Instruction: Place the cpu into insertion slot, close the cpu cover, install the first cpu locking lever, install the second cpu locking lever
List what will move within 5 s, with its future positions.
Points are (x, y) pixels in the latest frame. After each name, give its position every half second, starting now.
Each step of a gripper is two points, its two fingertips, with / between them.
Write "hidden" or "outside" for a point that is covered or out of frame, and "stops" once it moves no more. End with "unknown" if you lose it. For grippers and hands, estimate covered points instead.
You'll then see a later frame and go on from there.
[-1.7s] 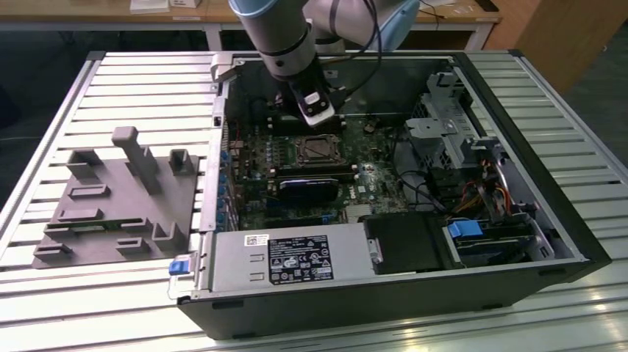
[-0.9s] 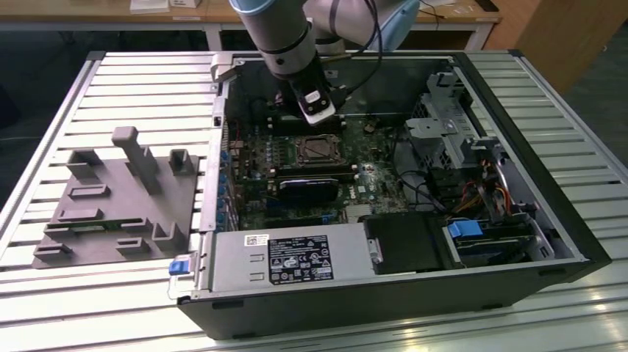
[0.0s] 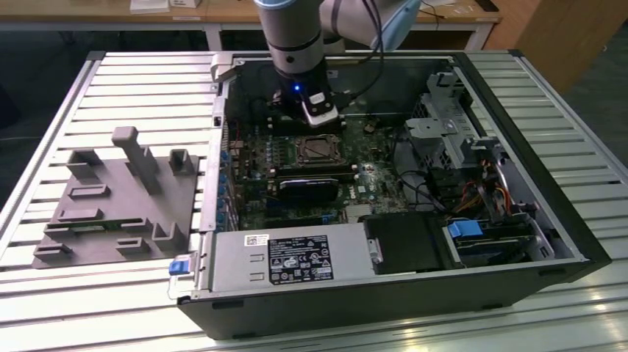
gripper: (315, 133)/(314, 133) (313, 137)/(313, 136) (313, 137)/(313, 137) (314, 139)/(314, 139) (318, 140)/(318, 140) (319, 141)/(319, 141) (319, 144)/(319, 144) (320, 147)/(320, 147) (320, 149)/(320, 149) (320, 146)/(320, 146) (321, 142)/(321, 142)

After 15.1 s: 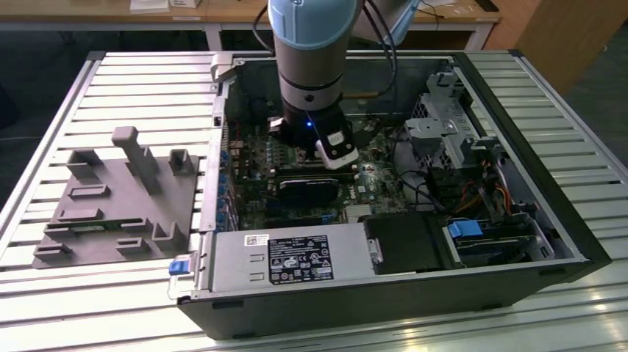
gripper: (311, 159)/(311, 159) (310, 161)/(310, 161) (306, 163)/(306, 163) (304, 164)/(304, 164) (303, 166)/(303, 166) (301, 167)/(301, 167) stops

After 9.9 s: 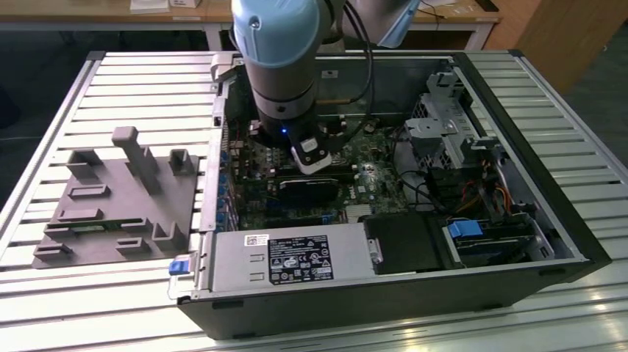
gripper: (293, 158)/(293, 158) (293, 155)/(293, 155) (298, 155)/(298, 155) (306, 155)/(306, 155) (314, 154)/(313, 154) stops

